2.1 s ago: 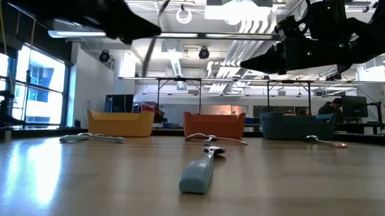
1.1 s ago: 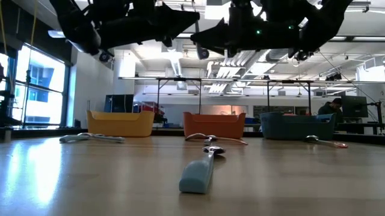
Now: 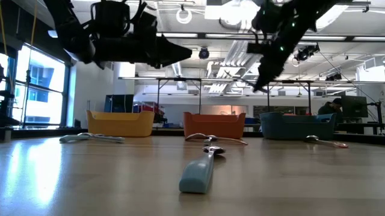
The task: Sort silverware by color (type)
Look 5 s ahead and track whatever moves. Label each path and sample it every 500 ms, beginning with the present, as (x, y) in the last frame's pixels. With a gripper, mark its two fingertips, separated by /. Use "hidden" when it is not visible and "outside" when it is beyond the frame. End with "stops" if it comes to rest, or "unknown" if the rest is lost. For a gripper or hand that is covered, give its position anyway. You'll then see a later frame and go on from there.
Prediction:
gray-handled spoon: (260, 88) (295, 111) hidden hidden hidden hidden hidden hidden hidden hidden hidden
gray-handled fork: (102, 137) (102, 137) (102, 137) (102, 137) (102, 137) (102, 137) (102, 137) (104, 137) (108, 137) (112, 137) (120, 125)
gray-handled spoon: (76, 138) (76, 138) (76, 138) (76, 138) (76, 138) (76, 138) (76, 138) (76, 138) (76, 138) (76, 138) (85, 138)
robot's left gripper: (190, 56)/(192, 53) (180, 57)/(182, 54) (171, 61)/(174, 59) (171, 64)/(174, 62) (171, 69)/(174, 68) (166, 63)/(167, 63) (151, 65)/(151, 65) (120, 96)/(120, 96) (108, 123)/(100, 123) (115, 137)/(108, 138) (114, 141)/(110, 142)
robot's right gripper: (254, 92)/(255, 91) (293, 114)/(293, 113) (302, 118)/(302, 117) (305, 129)/(305, 129) (306, 121)/(306, 118) (269, 97)/(270, 97) (239, 74)/(239, 74) (233, 59)/(233, 59) (230, 58)/(230, 58) (230, 53)/(230, 53) (230, 52)/(230, 52)

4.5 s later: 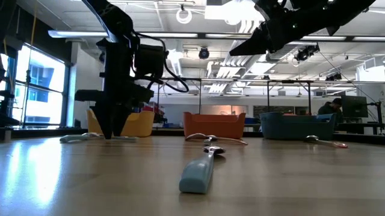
gray-handled fork: (112, 137) (120, 125) (128, 113) (179, 86) (207, 88) (215, 99) hidden hidden hidden hidden hidden
gray-handled spoon: (76, 138) (85, 138) (95, 138) stops
robot's left gripper: (115, 137)/(108, 138) (114, 141)/(110, 142) (142, 110)/(142, 110) (188, 83)/(188, 83) (211, 85)/(211, 86) (212, 101)/(212, 101) (210, 104)/(210, 104) (211, 89)/(211, 89) (191, 72)/(192, 72) (161, 53)/(161, 53) (150, 52)/(150, 52)
robot's right gripper: (230, 53)/(230, 53) (230, 52)/(230, 52) (230, 51)/(230, 51) (230, 49)/(230, 49) (232, 47)/(232, 47) (241, 50)/(241, 50) (242, 51)/(242, 51) (245, 57)/(245, 57) (248, 66)/(248, 66) (231, 97)/(234, 98) (222, 131)/(228, 131)

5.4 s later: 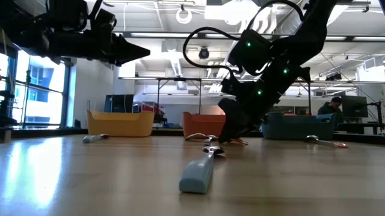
copper metal spoon: (216, 139) (218, 139) (214, 115) (206, 79) (195, 41) (197, 37) (191, 41) (160, 61) (136, 77) hidden hidden
robot's left gripper: (150, 53)/(150, 53) (152, 57)/(152, 57) (152, 57)/(152, 57) (155, 50)/(154, 48) (180, 37)/(181, 30) (196, 30)/(198, 23) (195, 30)/(195, 30) (188, 34)/(188, 34) (132, 76)/(132, 76) (126, 105)/(126, 105) (124, 111)/(124, 112)
robot's right gripper: (220, 143)/(226, 142) (226, 144)/(226, 143) (219, 135)/(220, 135) (205, 77)/(206, 77) (198, 44)/(199, 44) (199, 40)/(200, 41) (199, 41)/(200, 41) (198, 43)/(204, 44) (201, 56)/(207, 56) stops

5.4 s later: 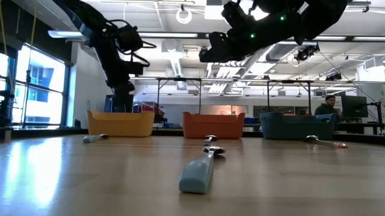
gray-handled fork: hidden hidden hidden hidden hidden hidden (354, 129) (261, 91) (216, 106) (212, 118) hidden
robot's left gripper: (127, 102)/(128, 104) (142, 89)/(142, 89) (149, 78)/(149, 78) (149, 75)/(150, 75) (148, 79)/(148, 79) (143, 89)/(143, 89) (138, 93)/(139, 93) (140, 90)/(140, 90) stops
robot's right gripper: (201, 59)/(207, 58) (222, 65)/(224, 65) (275, 103)/(275, 103) (375, 96)/(378, 102) outside outside outside (228, 84)/(228, 84) (200, 100)/(200, 100) (204, 120)/(204, 120) (194, 103)/(195, 102)

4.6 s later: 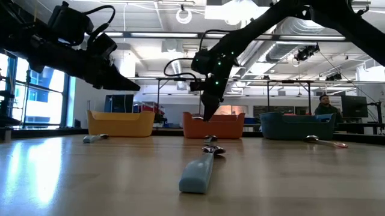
gray-handled spoon: (201, 169) (201, 169) (201, 169) (201, 169) (201, 169) (201, 169) (201, 168) (198, 161) (204, 148) (245, 125) (284, 97)
robot's left gripper: (140, 89)/(140, 89) (140, 90)/(139, 90) (139, 90)/(139, 90) (141, 87)/(141, 87) (137, 94)/(137, 94) (137, 95)/(137, 96) (134, 101)/(133, 102) stops
robot's right gripper: (204, 121)/(204, 121) (194, 99)/(195, 99) (191, 102)/(191, 102) (199, 85)/(199, 85) (207, 81)/(202, 83) (212, 119)/(201, 119) (214, 150)/(199, 146) (225, 157)/(215, 156) (226, 156)/(224, 156) (252, 124)/(252, 124) (292, 93)/(292, 93)

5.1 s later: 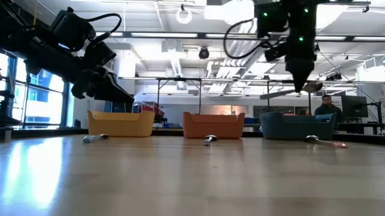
gray-handled spoon: (292, 91) (300, 111) hidden hidden hidden hidden hidden hidden hidden hidden hidden
copper metal spoon: hidden hidden hidden hidden hidden hidden hidden hidden (13, 136) (88, 100) (118, 91)
robot's left gripper: (134, 101)/(134, 101) (134, 100)/(134, 101) (130, 109)/(130, 109) (127, 103)/(127, 103) (87, 79)/(86, 78) (10, 86)/(11, 85) outside outside outside (100, 101)/(100, 101) (124, 91)/(124, 91)
robot's right gripper: (297, 92)/(297, 92) (299, 114)/(299, 114) (300, 125)/(300, 124) (262, 94)/(263, 94) (233, 65)/(233, 65) (233, 64)/(233, 64) (233, 63)/(233, 63) (233, 64)/(233, 64) (234, 69)/(234, 69) stops

